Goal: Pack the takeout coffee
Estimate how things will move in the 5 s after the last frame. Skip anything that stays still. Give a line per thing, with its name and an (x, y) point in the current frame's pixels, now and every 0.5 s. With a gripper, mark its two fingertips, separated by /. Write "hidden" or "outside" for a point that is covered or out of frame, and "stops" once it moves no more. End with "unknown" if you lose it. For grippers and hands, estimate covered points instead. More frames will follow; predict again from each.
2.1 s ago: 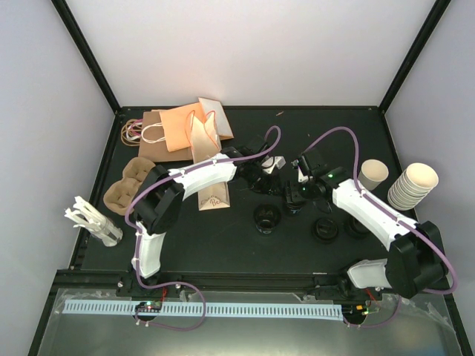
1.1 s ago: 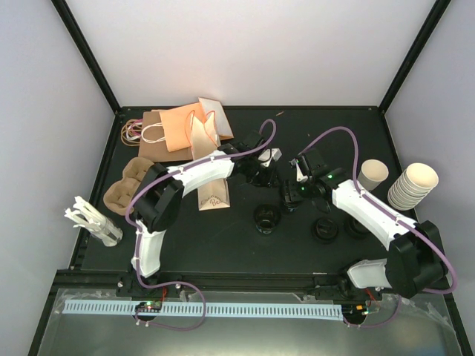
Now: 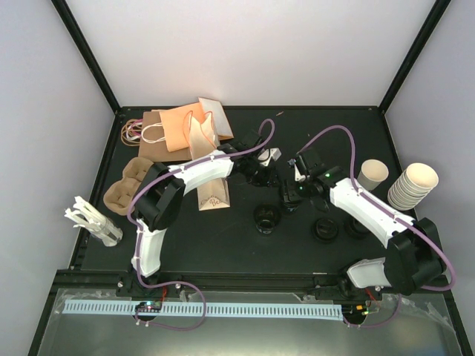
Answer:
left gripper: (275, 188)/(280, 182) (272, 191)/(277, 187) (270, 181)/(274, 177) (267, 172)/(270, 166) (261, 170)/(264, 166) (243, 175)/(246, 170) (214, 181)/(217, 176) (196, 185)/(199, 178) (172, 188)/(174, 169) (180, 177)/(182, 156) (195, 154)/(196, 138)
right gripper: (283, 182)/(287, 205) (281, 183)/(285, 205) (281, 184)/(285, 205) (281, 184)/(285, 205) (282, 181)/(285, 201) (279, 179)/(282, 200) (278, 177)/(281, 199) (278, 173)/(281, 194) (279, 164)/(281, 185) (287, 157)/(287, 180) (286, 159)/(286, 182)

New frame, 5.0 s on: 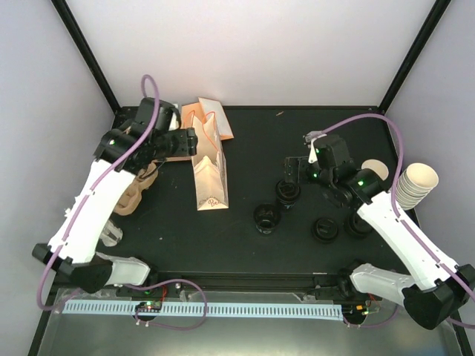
cream paper bag with orange handles: (209, 163) (207, 163) (205, 163) (198, 164) (214, 191) (209, 199) (209, 204) (213, 205) (217, 211) (219, 209) (221, 194)
left gripper: (196, 152)/(197, 136) (195, 154)/(196, 143) (194, 156)/(195, 149) (181, 167)/(182, 163) (194, 189)/(196, 185) (193, 198)/(195, 195) (195, 205)/(197, 202) (196, 207)/(198, 203) (198, 212)/(201, 208) (200, 212)/(202, 208) (201, 200)/(203, 197)
right gripper: (286, 159)/(286, 182) (283, 162)/(285, 184) (281, 165)/(285, 187) (265, 171)/(279, 188) (285, 164)/(269, 178) (256, 180)/(248, 204) (233, 201)/(228, 222) (224, 225)/(223, 232) (227, 251)/(226, 256) (228, 256)/(227, 264) (248, 217)/(239, 239)

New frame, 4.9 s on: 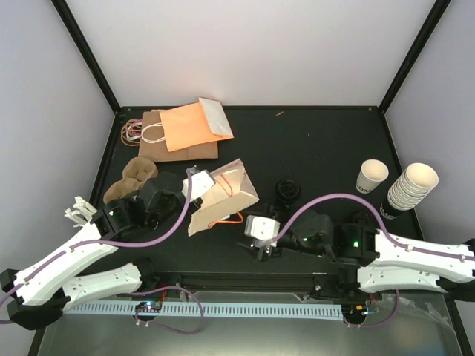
cream paper bag with orange handles: (221, 197) (220, 180) (222, 173) (223, 177) stops
left gripper: (201, 203)/(203, 200) (200, 181)/(203, 177) (202, 162)/(203, 158) (208, 160)/(208, 155) (202, 166)/(204, 158) (172, 173)/(177, 159) (150, 174)/(145, 159) (144, 177)/(151, 167) (143, 177)/(152, 167) (149, 183)/(158, 172) (154, 185)/(162, 175)
right gripper: (245, 220)/(237, 244) (266, 202)/(255, 204) (271, 183)/(268, 195) (270, 181)/(277, 201) (271, 181)/(278, 202) (272, 181)/(279, 201) (283, 185)/(287, 204) (282, 193)/(288, 211) stops

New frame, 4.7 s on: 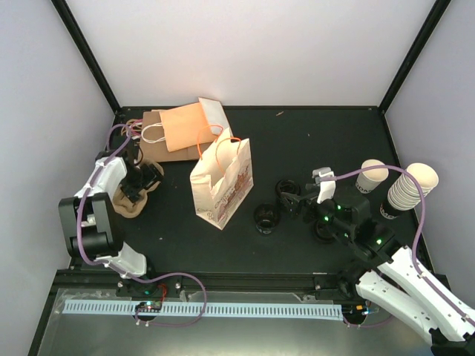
brown pulp cup carrier: (136, 188) (132, 186) (131, 185) (131, 185) (131, 185) (131, 185) (131, 185) (131, 186) (143, 192) (151, 197) (152, 197)
left gripper: (152, 187)/(162, 176) (155, 184)/(163, 174) (163, 175)/(169, 164) (170, 179)/(175, 165) (172, 181)/(179, 167) (166, 176)/(173, 166) (156, 176)/(163, 167) (155, 177)/(163, 169) (166, 181)/(172, 173) (171, 184)/(177, 177) (174, 185)/(180, 178)

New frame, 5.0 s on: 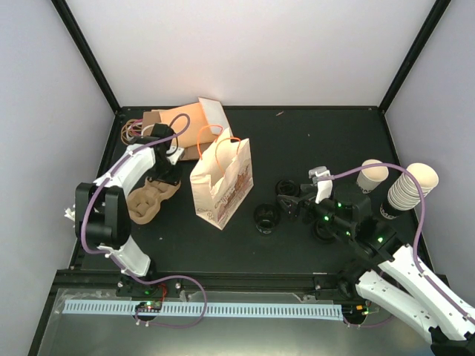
right gripper: (277, 196)/(285, 214) (277, 196)/(285, 214) (277, 196)/(285, 214) (276, 196)/(284, 214) (276, 196)/(284, 214) (277, 196)/(285, 214) (263, 202)/(272, 220) (249, 208)/(259, 227) (235, 215)/(246, 233) (228, 213)/(239, 232) (221, 211)/(232, 230)

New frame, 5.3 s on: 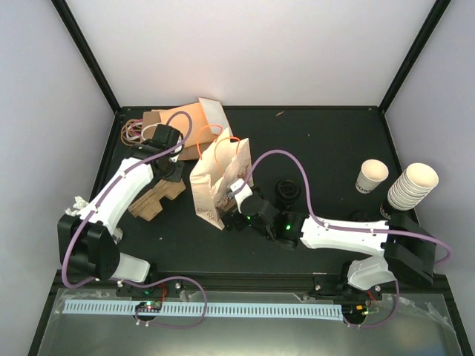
brown pulp cup carrier: (157, 195) (157, 195) (157, 195) (158, 196) (162, 199) stops
left gripper: (176, 182)/(181, 179) (171, 181)/(177, 177) (158, 181)/(164, 177) (158, 187)/(165, 182) (169, 195)/(175, 191) (175, 196)/(181, 191) (177, 192)/(182, 186) (177, 191)/(183, 186) (171, 193)/(177, 188) (162, 186)/(169, 183) (160, 179)/(168, 177)
right gripper: (217, 210)/(228, 228) (222, 212)/(233, 232) (223, 215)/(235, 236) (224, 217)/(236, 237) (224, 217)/(237, 238) (226, 218)/(238, 239) (228, 217)/(240, 239) stops

